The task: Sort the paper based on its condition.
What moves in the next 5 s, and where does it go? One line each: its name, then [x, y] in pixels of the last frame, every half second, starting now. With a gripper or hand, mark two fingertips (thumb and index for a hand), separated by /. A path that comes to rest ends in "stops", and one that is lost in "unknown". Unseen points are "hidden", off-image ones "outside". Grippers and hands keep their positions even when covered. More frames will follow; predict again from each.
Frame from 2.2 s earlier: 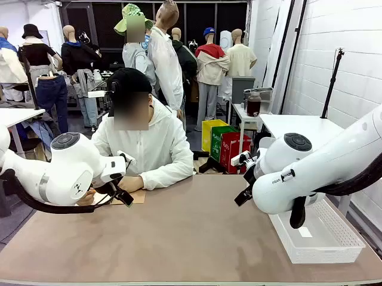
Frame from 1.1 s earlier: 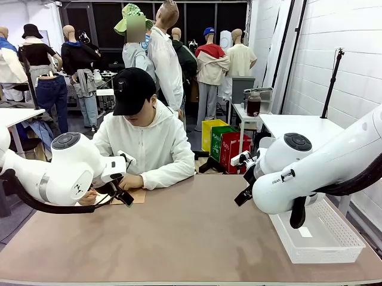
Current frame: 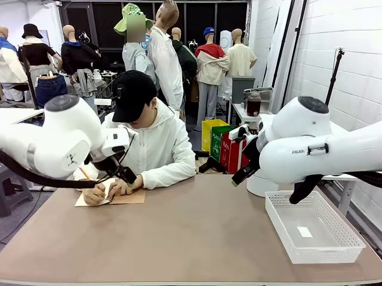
robot's left gripper: [134, 187]/[116, 176] [122, 174]/[102, 163] [110, 166]/[95, 154] [108, 163]/[92, 153] stops
robot's right gripper: [251, 174]/[234, 185] [254, 166]/[237, 178] [256, 158]/[239, 170] stops

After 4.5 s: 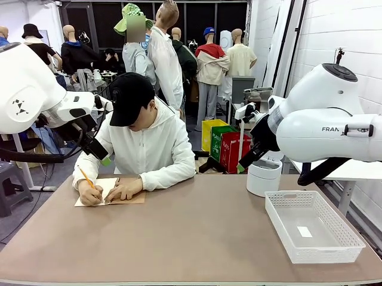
orange pencil: [91, 184] [91, 183] [90, 183] [88, 184] [88, 184] [88, 184] [87, 184] [87, 184] [87, 183] stops
hand on the left: [102, 192]/[101, 198] [102, 192]/[101, 198] [101, 192]/[100, 198] [100, 192]/[99, 198] [100, 192]/[99, 198] [100, 192]/[99, 198] [99, 192]/[98, 198] [98, 192]/[97, 198] stops

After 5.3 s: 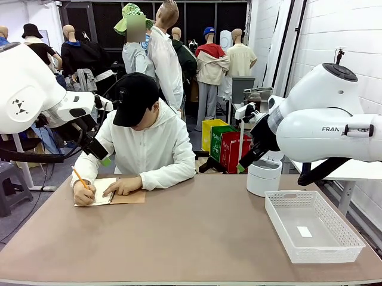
hand on the left: [95, 192]/[94, 198] [95, 192]/[94, 198] [94, 192]/[92, 198] [93, 192]/[92, 198] [92, 192]/[91, 198] [91, 192]/[90, 198] [89, 192]/[89, 198] stops

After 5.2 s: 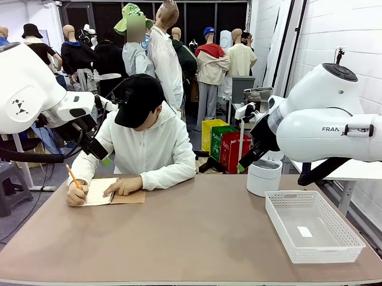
orange pencil: [77, 184] [77, 183] [77, 183] [72, 184] [70, 184] [71, 184] [70, 184] [70, 184] stops
hand on the left: [87, 191]/[85, 198] [88, 191]/[85, 198] [87, 191]/[84, 198] [83, 191]/[82, 198] [82, 192]/[81, 199] [82, 192]/[81, 199] [82, 191]/[80, 199] [81, 191]/[79, 198] [80, 191]/[78, 199] stops

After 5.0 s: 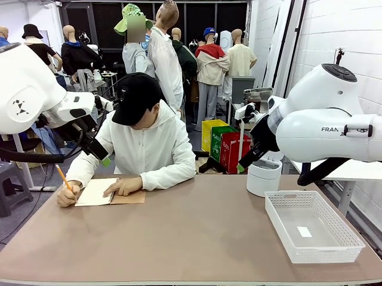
orange pencil: [67, 184] [103, 176] [159, 178] [162, 184] [164, 191] stops
white sheet of notebook paper: [97, 192] [97, 192] [97, 192] [96, 191] [96, 191] [96, 190] [97, 189] [101, 187] [104, 181] [108, 175] [115, 168]
hand on the left: [78, 192]/[76, 199] [101, 174]/[98, 180] [107, 176]/[102, 181] [107, 183]/[103, 188] [108, 191]/[103, 196] [110, 189]/[104, 196] [112, 187]/[107, 195] [117, 184]/[111, 192] [119, 177]/[113, 184] [119, 171]/[112, 178] [123, 165]/[118, 174]
hand on the right: [112, 186]/[103, 194] [114, 172]/[115, 181] [148, 175]/[147, 181] [143, 175]/[140, 180] [138, 175]/[132, 179] [129, 182]/[123, 190] [121, 188]/[116, 199] stops

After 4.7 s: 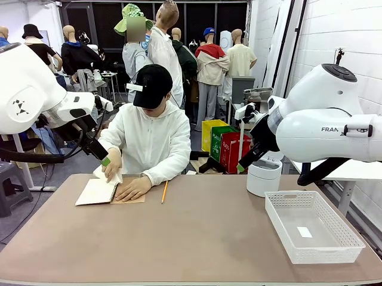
white sheet of notebook paper: [108, 173] [119, 164] [130, 150] [124, 157] [131, 159] [142, 157] [135, 156] [133, 157] [142, 159] [150, 165] [165, 199]
hand on the left: [116, 172]/[109, 181] [128, 161]/[123, 170] [134, 149]/[135, 154] [126, 154]/[128, 160] [131, 156]/[132, 163] [135, 151]/[136, 157] [135, 153]/[141, 159] [129, 151]/[135, 155] [128, 153]/[128, 159] [127, 157]/[125, 165] [127, 161]/[124, 169]
hand on the right: [121, 189]/[116, 199] [121, 189]/[116, 199] [123, 184]/[119, 193] [141, 159]/[132, 169] [145, 152]/[133, 163] [141, 154]/[137, 157] [138, 152]/[132, 155] [137, 148]/[122, 156] [138, 152]/[130, 157] [142, 159]/[137, 163] [153, 194]/[154, 203]

